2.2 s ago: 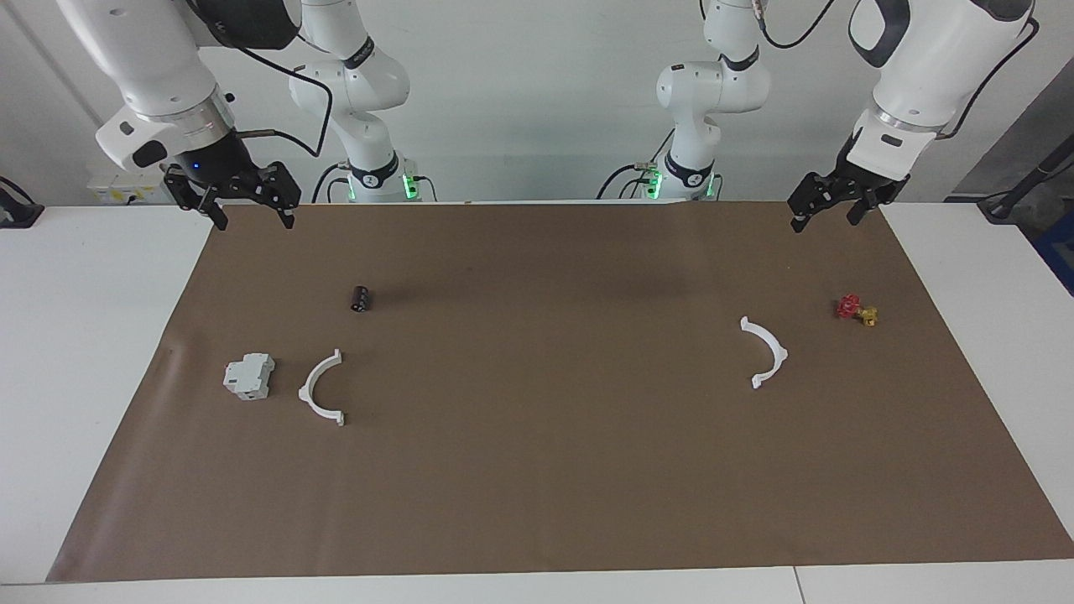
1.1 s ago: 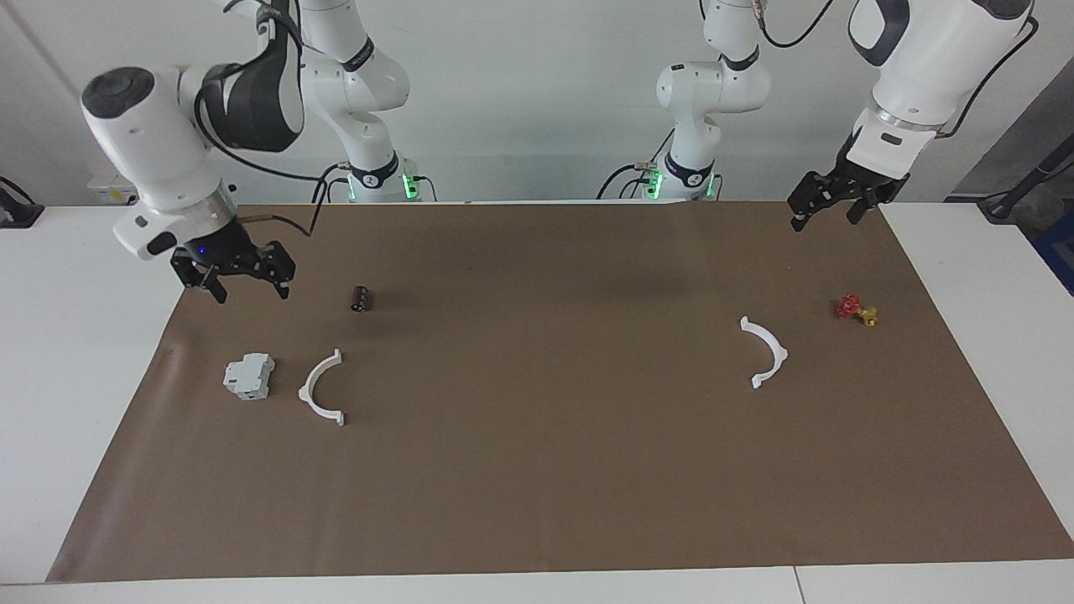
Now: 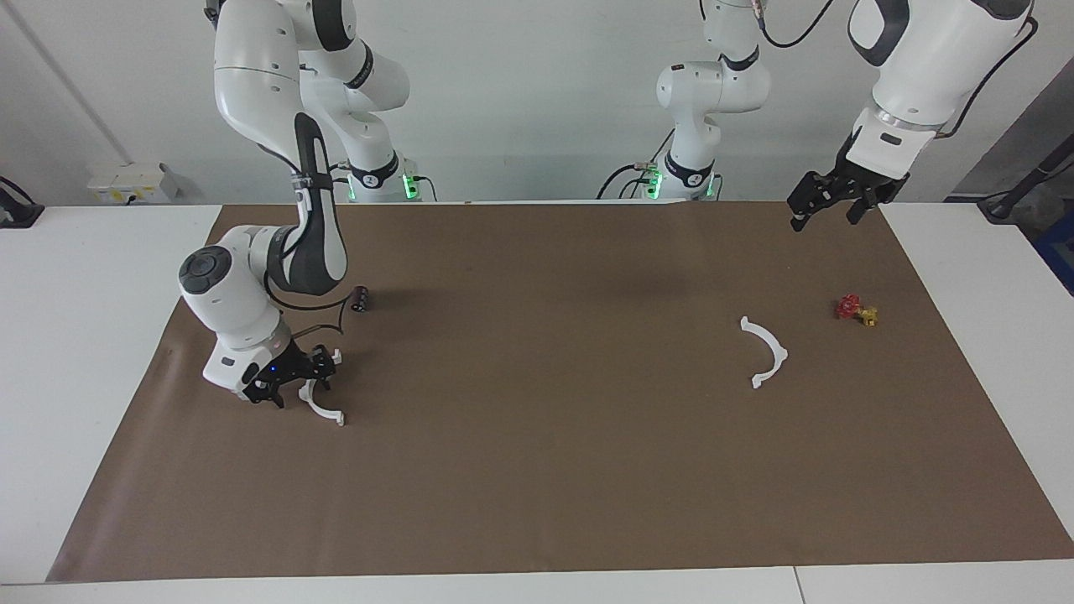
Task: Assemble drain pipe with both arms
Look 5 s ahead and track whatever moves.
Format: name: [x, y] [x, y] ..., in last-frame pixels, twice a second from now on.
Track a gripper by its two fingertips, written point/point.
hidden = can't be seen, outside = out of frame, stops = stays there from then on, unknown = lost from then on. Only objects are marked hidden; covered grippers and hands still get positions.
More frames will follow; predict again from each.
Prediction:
white half-ring pipe clamp: [320, 388] [322, 385] [367, 379] [444, 368] [512, 354] [537, 350] stops
robot's left gripper: [802, 225]/[854, 217] [802, 225]/[854, 217] [802, 225]/[854, 217] [802, 225]/[854, 217] [801, 225]/[854, 217] [801, 225]/[854, 217] [801, 225]/[854, 217] [801, 225]/[854, 217] [801, 225]/[854, 217] [802, 226]/[854, 219] [796, 271]/[843, 260]
robot's right gripper: [281, 404]/[324, 388] [296, 403]/[307, 399] [338, 394]/[349, 391] [446, 371]/[456, 369] [505, 355]/[515, 354] [520, 356]/[530, 355] [521, 356]/[531, 355] [519, 357]/[529, 356] [512, 357]/[536, 354] [462, 341]/[512, 339] [300, 303]/[359, 303]

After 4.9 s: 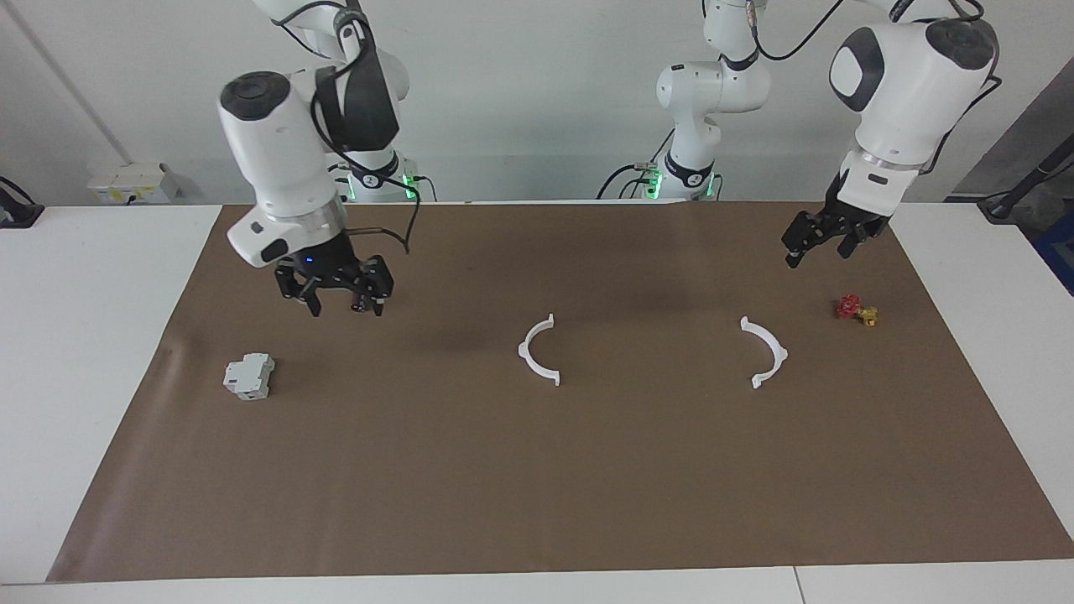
white half-ring pipe clamp: [765, 352] [765, 352] [765, 352] [765, 352] [765, 352] [765, 352] [765, 352] [763, 353] [757, 356] [681, 357] [612, 342]
robot's left gripper: [798, 262]/[846, 252] [795, 314]/[832, 297] [777, 340]/[809, 322] [758, 348]/[791, 332] [759, 346]/[795, 333] [757, 346]/[793, 333] [759, 346]/[788, 336] [771, 344]/[775, 342] [768, 346]/[770, 345] [689, 347]/[691, 345] [618, 331]/[620, 330]
robot's right gripper: [320, 312]/[377, 312] [233, 260]/[292, 267] [164, 241]/[225, 245] [186, 237]/[249, 237] [215, 211]/[275, 213] stops

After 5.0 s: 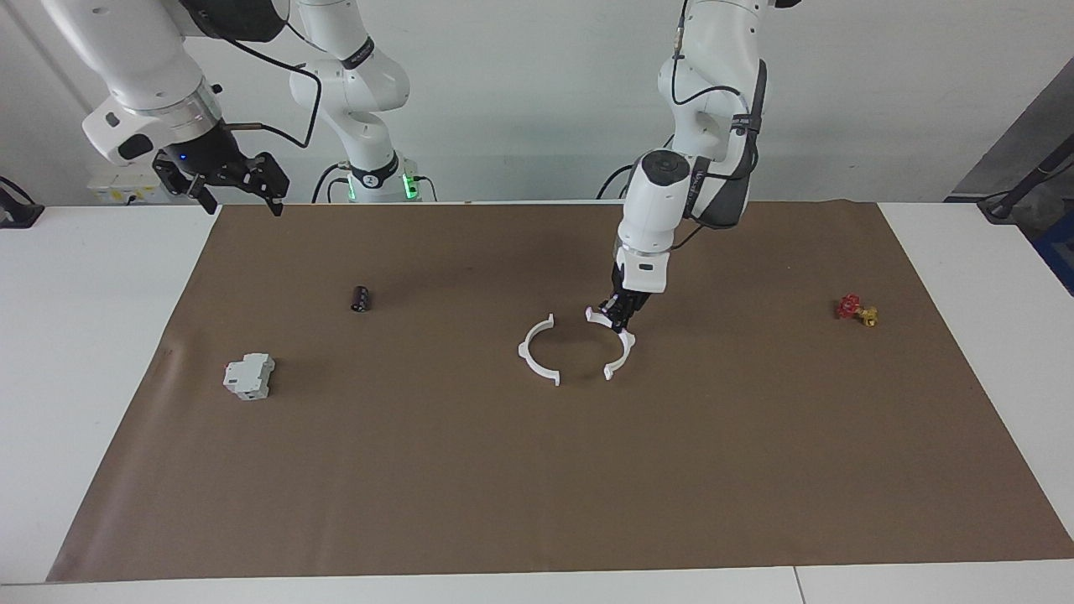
white half-ring pipe clamp: [613, 342] [587, 359] [585, 354] [577, 345] stops
robot's left gripper: [618, 331]/[621, 330] [592, 346]/[594, 344] [589, 340]/[592, 338] [581, 333]/[583, 332] stops

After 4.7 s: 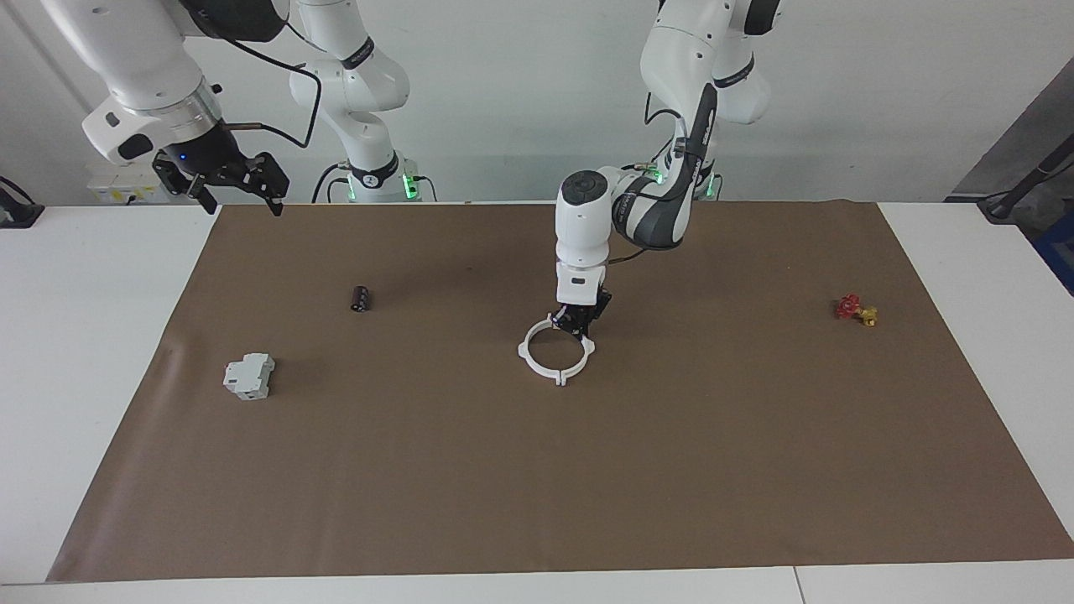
robot's left gripper: [578, 338]/[581, 337] [578, 339]/[581, 337] [573, 341]/[583, 335] [569, 342]/[587, 331] [566, 341]/[600, 319] [616, 308]/[652, 282] [765, 256]/[812, 235] [842, 237]/[891, 221] [819, 238]/[868, 226] [810, 239]/[861, 227] [812, 197]/[866, 187]

